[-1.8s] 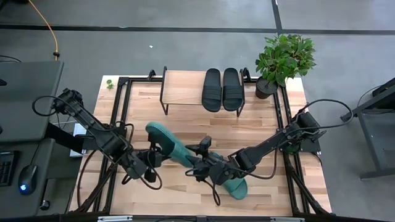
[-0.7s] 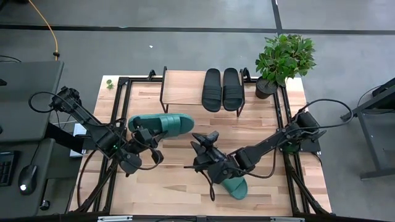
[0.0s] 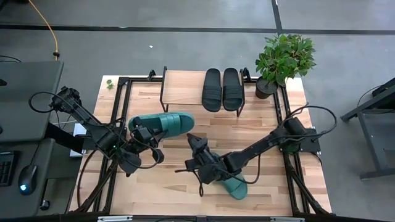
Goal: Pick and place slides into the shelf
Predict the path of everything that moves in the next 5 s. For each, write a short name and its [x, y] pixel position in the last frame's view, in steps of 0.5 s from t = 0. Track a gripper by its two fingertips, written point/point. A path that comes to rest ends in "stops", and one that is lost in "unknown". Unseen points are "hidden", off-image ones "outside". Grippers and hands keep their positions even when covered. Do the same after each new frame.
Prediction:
teal slide sandal: [162, 125] [164, 128] [165, 129] [166, 129] [166, 128] [166, 127] [171, 124] [187, 116] [200, 117] [207, 132] [212, 150]
robot's left gripper: [168, 128]/[168, 129] [170, 132]/[170, 133] [173, 137]/[174, 138] [173, 138]/[174, 139] [173, 138]/[173, 138] [172, 137]/[173, 142] [170, 134]/[173, 145] [168, 140]/[169, 150] [161, 144]/[162, 153] stops
robot's right gripper: [188, 138]/[188, 134] [188, 137]/[187, 134] [188, 136]/[187, 133] [187, 135]/[187, 134] [187, 134]/[187, 134] [187, 134]/[187, 134] [190, 136]/[190, 136] [202, 127]/[202, 127] [211, 130]/[211, 130] [216, 143]/[216, 143] [215, 147]/[215, 147]

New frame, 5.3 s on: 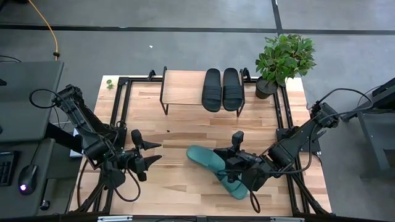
teal slide sandal: [215, 162] [214, 161] [213, 160] [213, 160] [213, 160] [212, 160] [211, 161] [211, 161] [208, 155] [203, 146] [196, 133]
robot's left gripper: [161, 146]/[162, 155] [178, 153]/[177, 162] [189, 157]/[186, 163] [199, 153]/[196, 158] [206, 157]/[202, 162] [211, 161]/[207, 166] [217, 161]/[214, 166] [216, 163]/[216, 163] [213, 153]/[213, 153] [206, 146]/[206, 146] [198, 132]/[198, 133]
robot's right gripper: [214, 150]/[214, 150] [216, 152]/[216, 152] [221, 153]/[221, 153] [219, 151]/[219, 151] [218, 152]/[218, 152] [217, 152]/[217, 152] [217, 155]/[217, 155] [217, 155]/[217, 155] [217, 150]/[217, 150] [219, 142]/[219, 142] [223, 135]/[223, 135]

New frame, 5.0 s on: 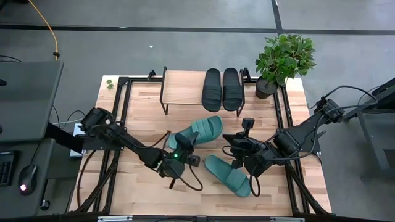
teal slide sandal: [196, 133] [195, 121] [194, 108] [195, 108] [197, 110] [198, 111] [200, 113] [198, 114] [194, 113] [197, 108] [203, 91]
robot's left gripper: [198, 132]/[198, 133] [191, 121]/[191, 121] [188, 106]/[188, 106] [189, 106]/[189, 106] [192, 107]/[192, 108] [193, 108]/[193, 108] [195, 110]/[196, 110] [196, 112]/[196, 112] [188, 108]/[188, 108] [196, 107]/[197, 107] [197, 87]/[198, 87]
robot's right gripper: [223, 135]/[223, 135] [225, 135]/[225, 135] [221, 141]/[221, 141] [210, 147]/[210, 143] [202, 153]/[201, 146] [192, 152]/[189, 145] [188, 148]/[185, 142] [186, 150]/[183, 144] [200, 139]/[202, 133] [210, 111]/[215, 100] [218, 91]/[225, 80]

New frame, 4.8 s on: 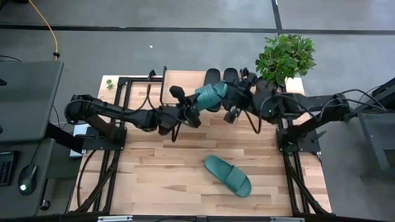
teal slide sandal: [206, 99] [197, 77] [197, 80] [197, 82] [197, 83] [197, 82] [196, 80] [196, 79] stops
robot's left gripper: [200, 92]/[200, 92] [193, 75]/[193, 76] [189, 75]/[189, 75] [191, 77]/[192, 78] [190, 78]/[191, 79] [190, 77]/[191, 78] [190, 75]/[191, 76] [182, 71]/[185, 75] [170, 71]/[174, 75] [172, 90]/[173, 94] [172, 100]/[173, 104]
robot's right gripper: [217, 94]/[223, 83] [220, 72]/[227, 64] [217, 60]/[222, 59] [214, 62]/[217, 64] [215, 69]/[220, 70] [212, 72]/[217, 73] [207, 75]/[210, 75] [211, 69]/[211, 69] [213, 61]/[213, 61] [212, 66]/[212, 66] [216, 59]/[216, 59]

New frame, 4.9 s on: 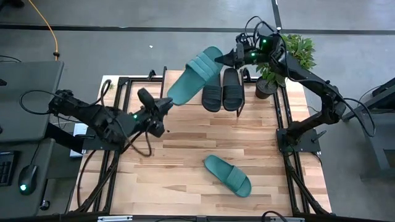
teal slide sandal: [196, 76] [196, 74] [196, 76] [194, 82] [192, 86] [191, 85] [189, 84] [187, 82] [187, 78] stops
robot's left gripper: [172, 97]/[173, 101] [174, 102]/[174, 107] [172, 99]/[172, 107] [172, 98]/[172, 106] [175, 101]/[175, 109] [179, 106]/[178, 108] [175, 100]/[176, 102] [173, 97]/[173, 100] [182, 97]/[182, 99] [185, 89]/[185, 91] [185, 91]/[185, 93]
robot's right gripper: [215, 61]/[215, 61] [216, 59]/[216, 60] [215, 59]/[215, 59] [212, 67]/[212, 67] [211, 67]/[211, 67] [211, 67]/[211, 67] [211, 65]/[211, 66] [213, 47]/[212, 49] [239, 16]/[235, 15] [263, 15]/[260, 12] [256, 24]/[253, 20]

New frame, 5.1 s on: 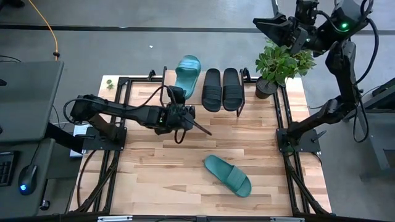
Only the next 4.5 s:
teal slide sandal: [187, 78] [188, 80] [193, 85] [195, 87] [199, 89] stops
robot's left gripper: [185, 90]/[185, 93] [186, 89]/[187, 91] [191, 94]/[191, 96] [195, 97]/[195, 100] [198, 99]/[198, 102] [199, 98]/[199, 107] [202, 101]/[201, 113] [203, 106]/[202, 118] [200, 109]/[200, 122] [203, 112]/[203, 129]
robot's right gripper: [256, 25]/[253, 21] [254, 34]/[250, 30] [253, 39]/[248, 34] [253, 39]/[248, 34] [252, 39]/[248, 34] [252, 38]/[248, 34] [252, 39]/[248, 34] [252, 39]/[248, 34] [248, 43]/[245, 38] [242, 52]/[241, 48]

